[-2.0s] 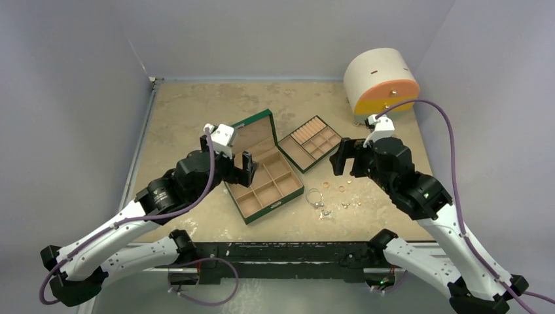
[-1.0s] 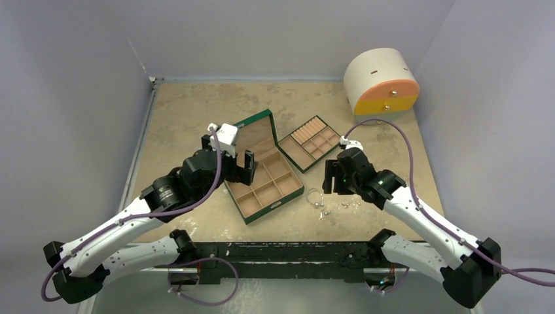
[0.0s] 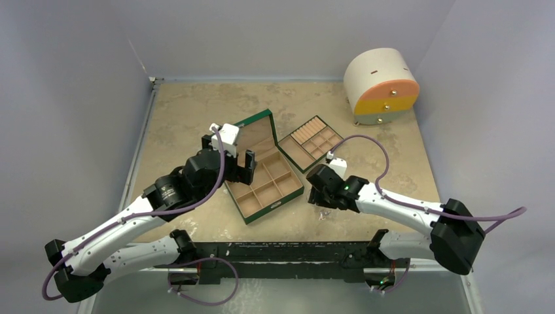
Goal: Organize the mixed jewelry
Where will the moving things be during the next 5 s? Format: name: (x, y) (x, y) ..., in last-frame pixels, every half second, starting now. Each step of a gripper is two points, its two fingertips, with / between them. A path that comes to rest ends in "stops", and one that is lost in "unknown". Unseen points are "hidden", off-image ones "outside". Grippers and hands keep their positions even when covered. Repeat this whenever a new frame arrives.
silver bangle: (315, 198) (315, 198) (315, 198) (315, 198) (316, 197) (316, 190) (307, 170) (288, 164) (277, 166) stops
robot's left gripper: (228, 152)/(255, 162) (228, 152)/(255, 162) (228, 151)/(255, 162) (228, 152)/(255, 162) (228, 152)/(255, 162) (228, 151)/(255, 161) (217, 148)/(246, 155) (203, 145)/(233, 150) stops
robot's right gripper: (311, 198)/(322, 200) (313, 201)/(323, 205) (313, 202)/(321, 206) (315, 204)/(320, 207) (318, 204)/(320, 205) (322, 197)/(325, 198) (313, 174)/(316, 175) (290, 170)/(292, 170) (280, 172)/(282, 173) stops

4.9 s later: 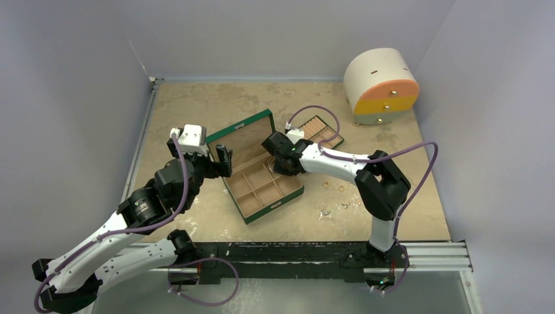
robot's right gripper: (280, 170)/(283, 171) (277, 169)/(284, 171) (281, 164)/(291, 165) (310, 167)/(321, 167) (327, 153)/(338, 152) (311, 148)/(321, 146) (302, 147)/(310, 145) (300, 149)/(307, 147) (302, 149)/(306, 148) (306, 148)/(306, 148) (312, 138)/(312, 138)

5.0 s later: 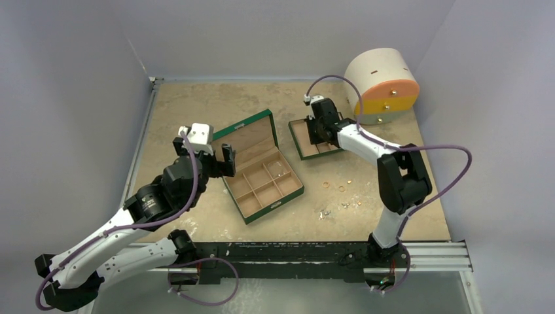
green insert tray with ring rolls: (319, 136) (305, 141) (290, 161) (269, 171) (259, 180) (256, 182) (255, 184) (257, 186) stops
robot's left gripper: (204, 146)/(234, 150) (200, 145)/(230, 149) (191, 145)/(221, 146) (177, 146)/(208, 143) stops
robot's right gripper: (312, 138)/(312, 138) (299, 144)/(299, 144) (284, 165)/(284, 165) (263, 176)/(263, 176) (255, 187)/(255, 187) (252, 188)/(252, 188) (251, 190)/(251, 190) (249, 194)/(249, 194) (245, 196)/(250, 192) (255, 187)/(262, 182) (302, 184)/(311, 181)

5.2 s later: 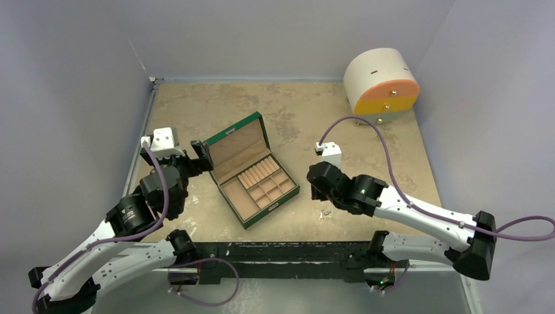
robot's right gripper: (312, 187)/(322, 185) (318, 203)/(328, 203) (318, 207)/(326, 209) (315, 209)/(322, 210) (317, 210)/(322, 212) (319, 211)/(319, 211) (319, 209)/(319, 209) (317, 201)/(317, 201) (300, 178)/(300, 178) (283, 168)/(283, 168) (281, 170)/(281, 170)

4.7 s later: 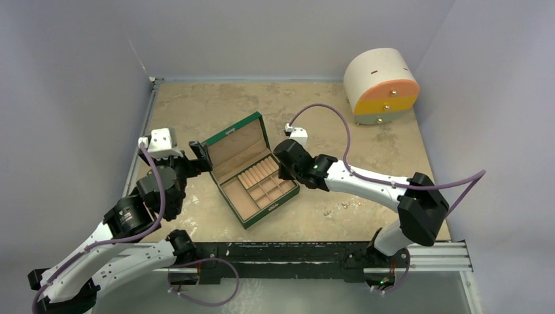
robot's right gripper: (282, 169)/(282, 169) (282, 172)/(282, 172) (279, 174)/(282, 174) (293, 166)/(299, 167) (323, 196)/(329, 197) (323, 205)/(329, 207) (323, 208)/(329, 211) (327, 211)/(333, 213) (329, 214)/(334, 216) stops

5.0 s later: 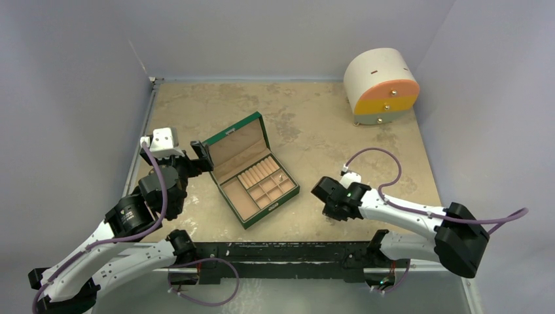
robot's right gripper: (330, 213)/(330, 213) (320, 192)/(320, 192) (299, 166)/(299, 166) (284, 161)/(284, 161) (279, 167)/(279, 167) (280, 174)/(282, 174) (286, 170)/(290, 170) (319, 176)/(324, 177) (335, 181)/(340, 183) (326, 178)/(330, 178) (325, 180)/(329, 180)

